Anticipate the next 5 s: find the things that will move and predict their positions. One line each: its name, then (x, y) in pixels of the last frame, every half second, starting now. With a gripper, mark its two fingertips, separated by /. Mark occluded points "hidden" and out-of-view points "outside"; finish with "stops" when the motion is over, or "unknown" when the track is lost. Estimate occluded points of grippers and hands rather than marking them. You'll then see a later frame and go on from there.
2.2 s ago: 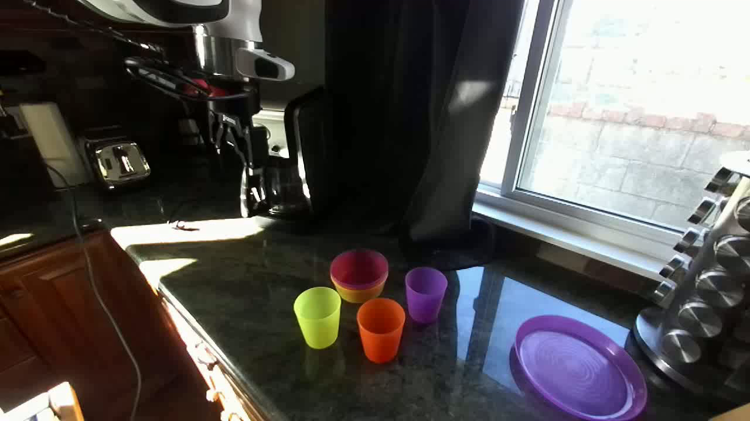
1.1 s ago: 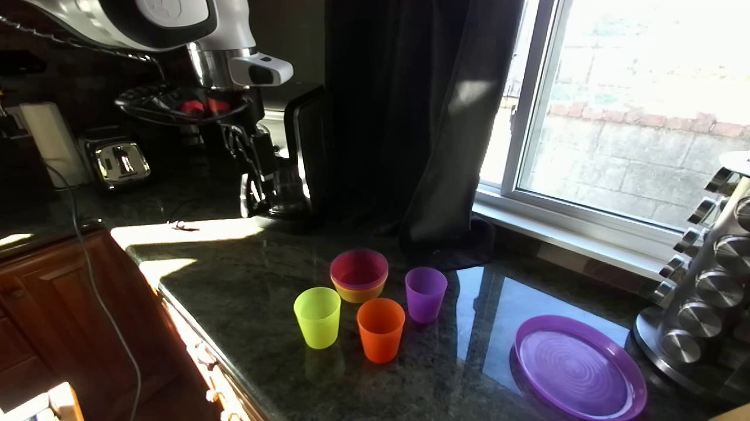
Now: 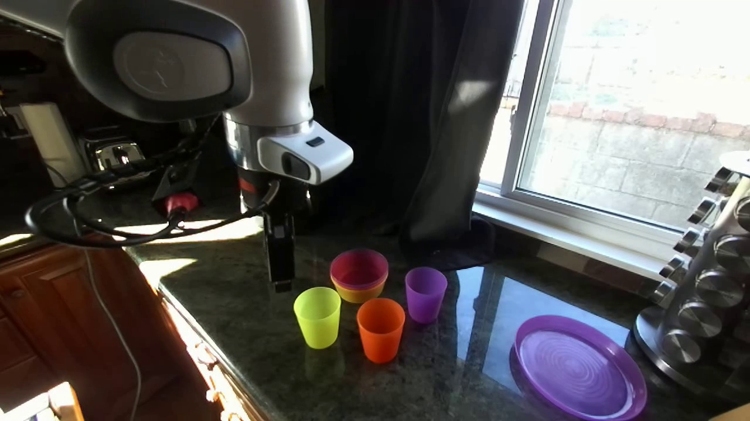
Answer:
orange plastic cup: (381, 330) (381, 330) (381, 330) (381, 330) (381, 330) (381, 330) (382, 329) (387, 327) (392, 324) (396, 330) (400, 337)
gripper: (285, 289)/(280, 247) (298, 327)/(307, 274) (310, 330)/(324, 276) (354, 344)/(371, 290) (390, 349)/(407, 302) (392, 363)/(412, 317) (379, 357)/(402, 317) (376, 356)/(398, 321) (387, 351)/(403, 325) (423, 374)/(441, 344) (422, 399)/(442, 367)

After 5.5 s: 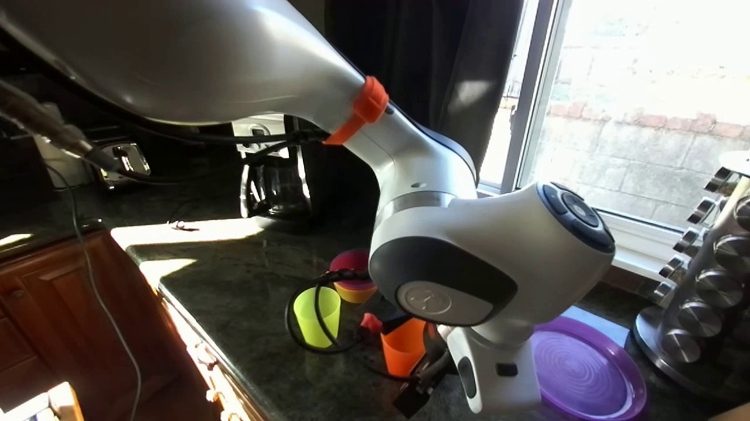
orange plastic cup: (404, 344) (389, 343) (384, 339) (382, 334) (393, 328) (414, 348) (433, 377) (416, 392) (388, 396) (381, 395) (384, 387)
gripper: (402, 402)/(431, 358) (379, 395)/(409, 348) (388, 373)/(416, 331) (370, 363)/(394, 323) (381, 359)/(399, 331) (410, 378)/(431, 348) (435, 411)/(459, 378) outside/(463, 402) outside/(449, 376) outside/(414, 406) outside/(415, 392)

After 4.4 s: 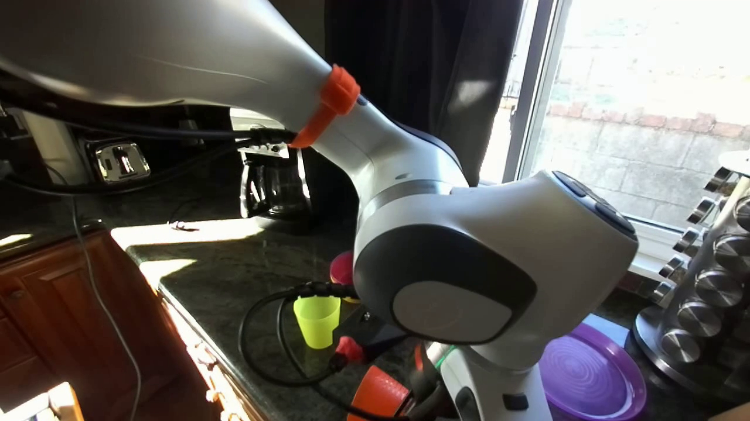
orange plastic cup: (380, 400) (384, 386) (380, 387) (372, 387) (380, 379) (407, 376) (434, 373) (429, 381) (420, 391) (412, 399) (408, 395)
gripper: outside/(414, 402) outside/(416, 396) outside/(413, 383) outside/(406, 387) (384, 415)/(410, 387) (416, 401)/(438, 368) (439, 387)/(455, 351) (446, 407)/(463, 369) outside/(447, 386) (411, 415)/(441, 383) (409, 410)/(442, 380)

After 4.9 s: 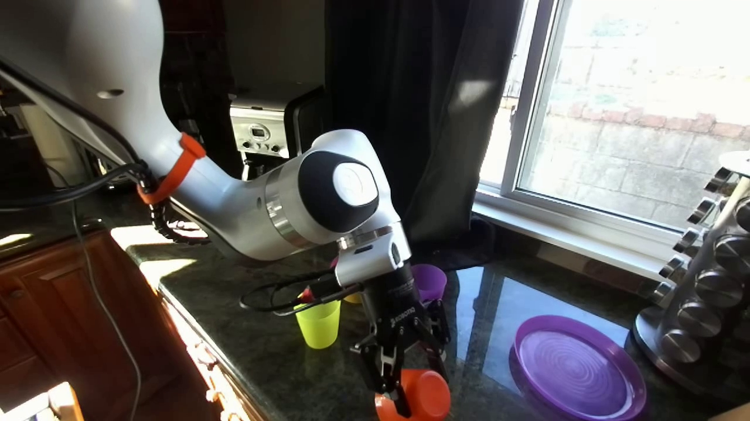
orange plastic cup: (412, 398) (378, 380) stops
gripper: (409, 411)/(442, 382) (398, 399)/(442, 362) (393, 391)/(430, 352) (402, 401)/(424, 350) (414, 402)/(431, 349) outside/(478, 381) outside outside outside outside outside

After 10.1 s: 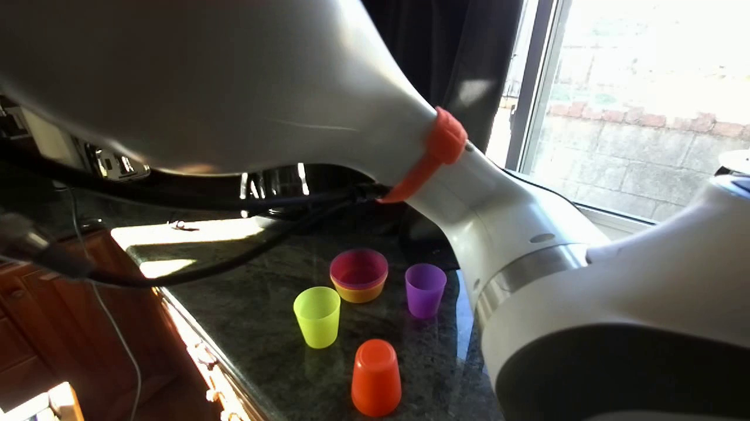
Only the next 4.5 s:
orange plastic knife: hidden hidden hidden (390, 350) (379, 336) (376, 338) (375, 346) stops
gripper: outside outside (439, 409)/(434, 396) (401, 354)/(397, 345) (388, 335)/(383, 326) (388, 341)/(383, 333) (386, 348)/(382, 340) stops

